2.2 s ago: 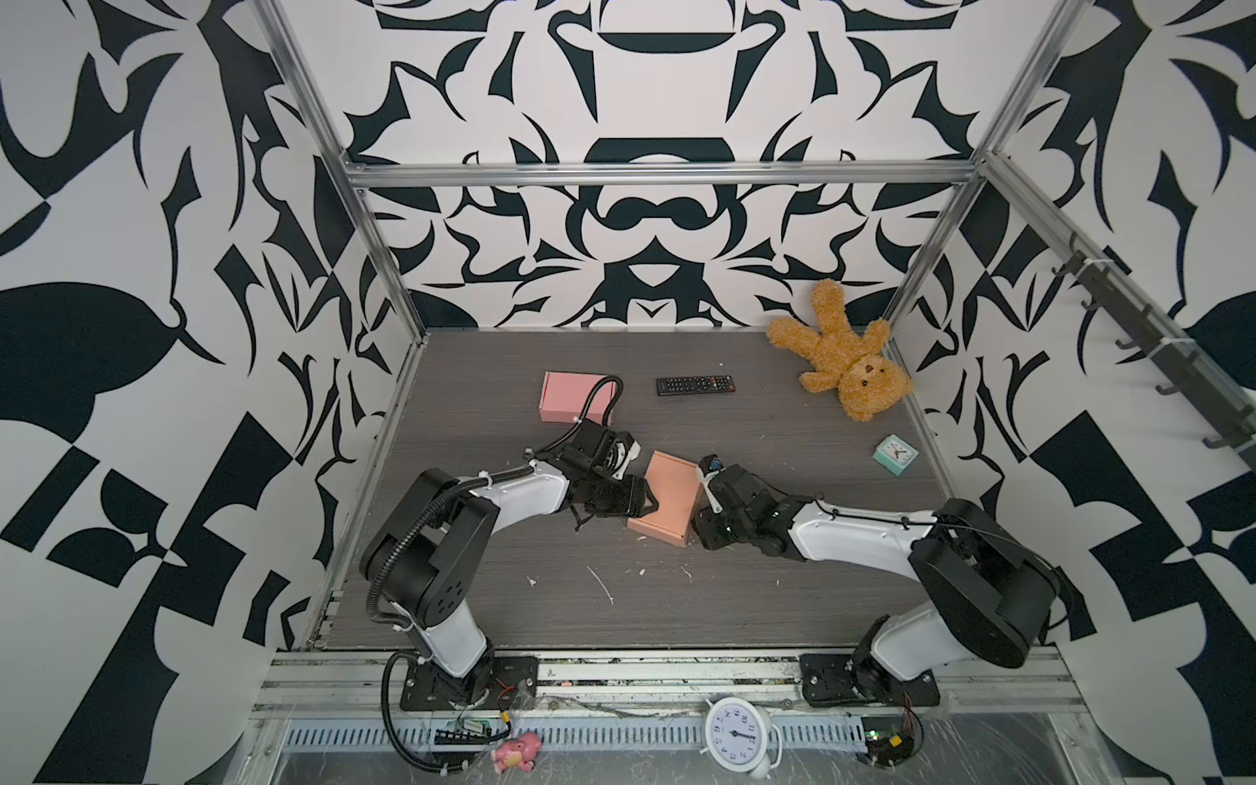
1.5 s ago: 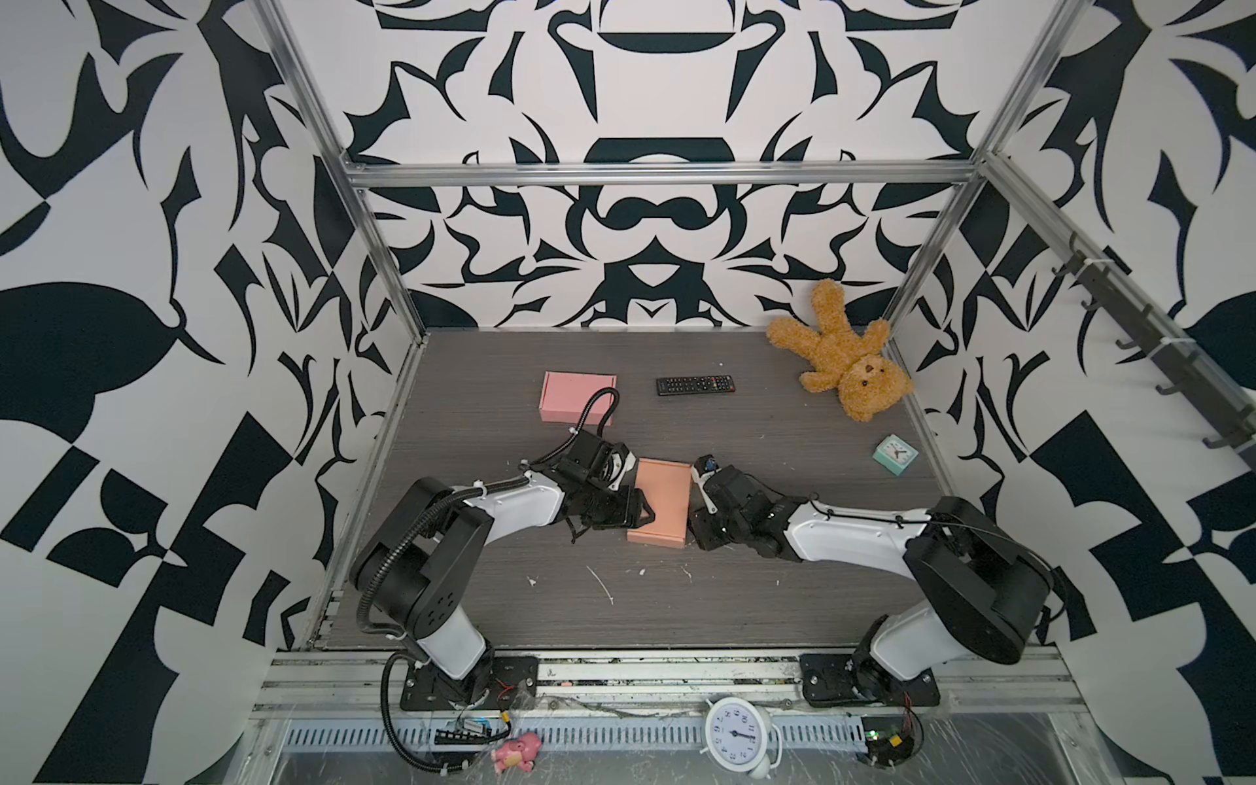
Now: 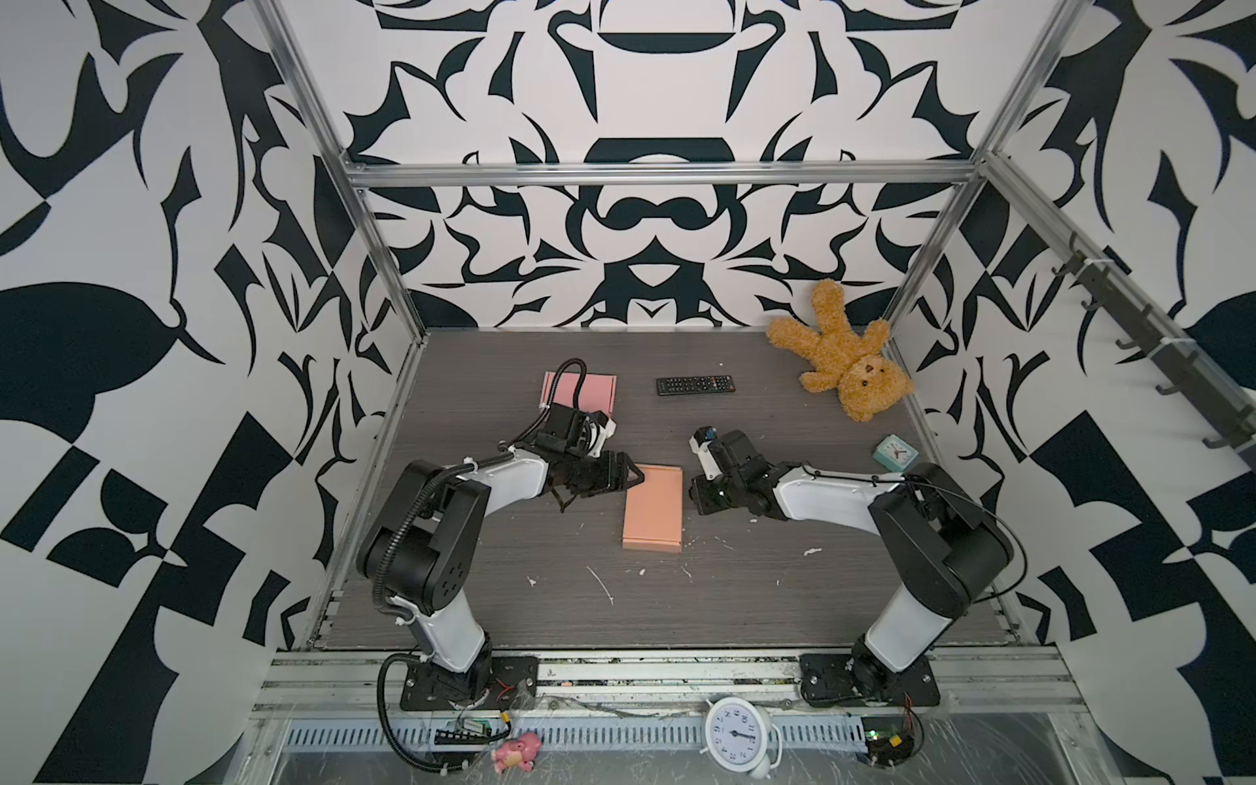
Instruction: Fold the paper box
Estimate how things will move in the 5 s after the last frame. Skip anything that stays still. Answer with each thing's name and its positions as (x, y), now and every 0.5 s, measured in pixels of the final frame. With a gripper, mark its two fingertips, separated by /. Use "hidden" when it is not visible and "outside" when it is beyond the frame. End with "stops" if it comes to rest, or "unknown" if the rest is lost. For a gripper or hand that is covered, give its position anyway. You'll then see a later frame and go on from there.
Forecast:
robot's left gripper: (617, 483)/(643, 478) (624, 484)/(648, 478) (629, 485)/(653, 479) (624, 485)/(649, 478) (613, 504)/(640, 498) (618, 523)/(647, 520) (619, 525)/(649, 521) (605, 513)/(636, 507) (607, 546)/(639, 544) (620, 565)/(653, 563) (624, 559)/(659, 557)
robot's right gripper: (690, 495)/(698, 493) (683, 489)/(690, 488) (681, 489)/(688, 488) (686, 497)/(693, 495) (692, 519)/(700, 516) (678, 540)/(685, 537) (676, 544)/(683, 540) (681, 554)/(689, 550) (678, 518)/(693, 511) (660, 473)/(684, 464) (653, 470)/(676, 463)

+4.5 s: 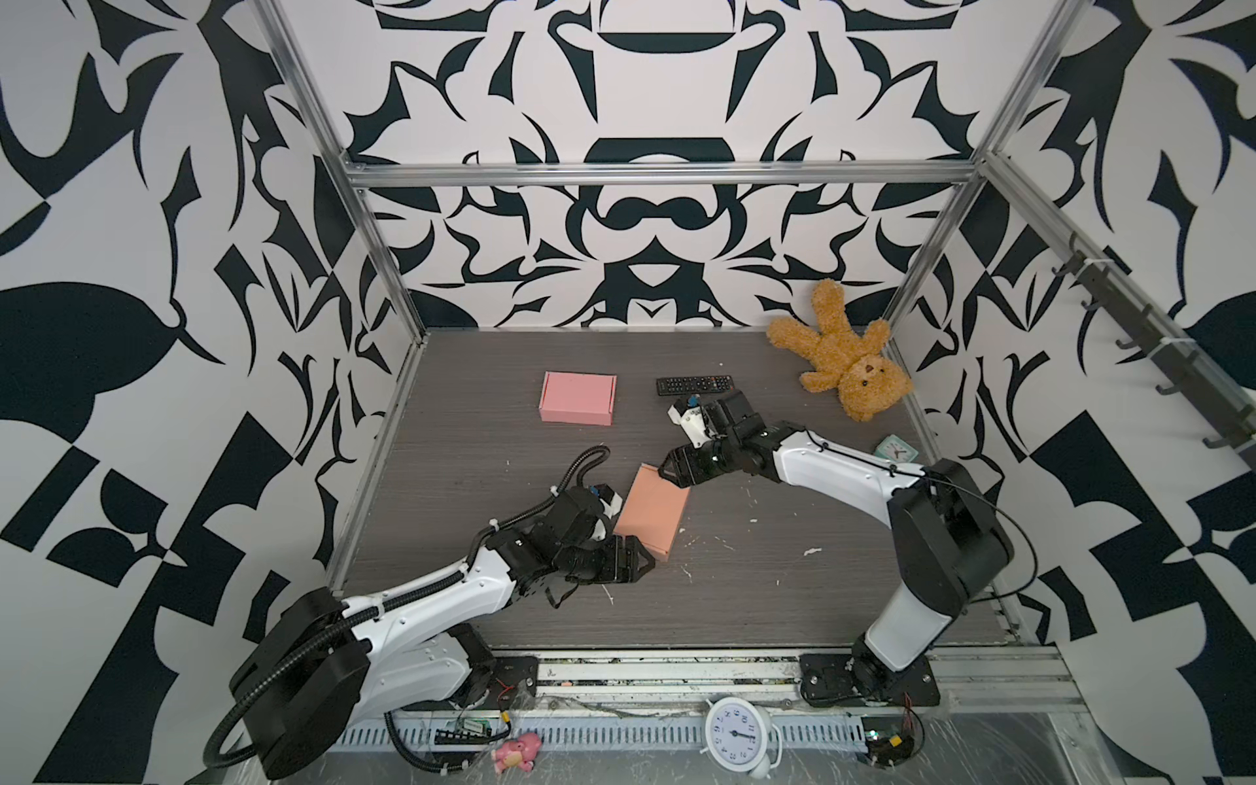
orange paper box: (652, 510) (653, 510) (653, 511) (656, 512) (665, 507) (665, 493) (665, 487) (665, 486) (665, 485) (668, 484) (673, 470)
robot's left gripper: (620, 565)/(653, 563) (624, 559)/(659, 557) (620, 554)/(655, 550) (623, 547)/(657, 542) (621, 519)/(654, 513) (626, 491)/(657, 484) (625, 485)/(657, 480) (617, 495)/(653, 490) (625, 497)/(658, 493) (629, 498)/(659, 494) (636, 483)/(666, 479)
robot's right gripper: (660, 473)/(684, 464) (653, 470)/(676, 463) (655, 477)/(674, 472) (665, 489)/(683, 484) (680, 498)/(699, 494) (684, 497)/(703, 493) (680, 487)/(707, 483) stops

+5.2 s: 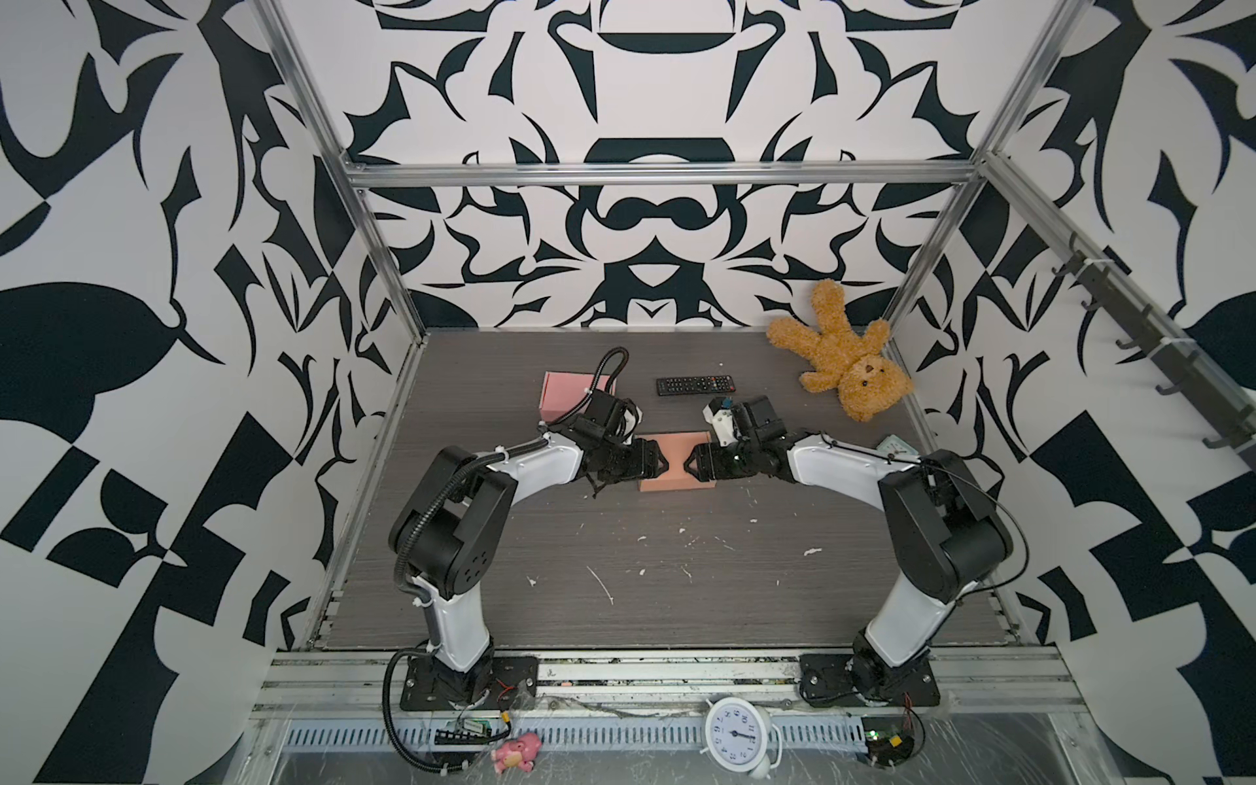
orange paper box: (675, 461) (674, 435) (674, 413) stops
robot's left gripper: (640, 471)/(669, 467) (640, 441)/(668, 436) (641, 421)/(667, 416) (641, 417)/(675, 410) (637, 423)/(673, 415) (626, 425)/(664, 417) (581, 457)/(625, 456) (511, 475)/(563, 474) (467, 459)/(519, 454) (469, 449)/(519, 445) (472, 440)/(522, 437)
robot's right gripper: (684, 467)/(712, 464) (681, 435)/(708, 434) (680, 415)/(706, 416) (678, 413)/(708, 414) (678, 410)/(712, 411) (691, 402)/(727, 402) (726, 438)/(767, 432) (779, 457)/(831, 455) (782, 464)/(834, 458) (791, 457)/(842, 455) (793, 453)/(844, 453)

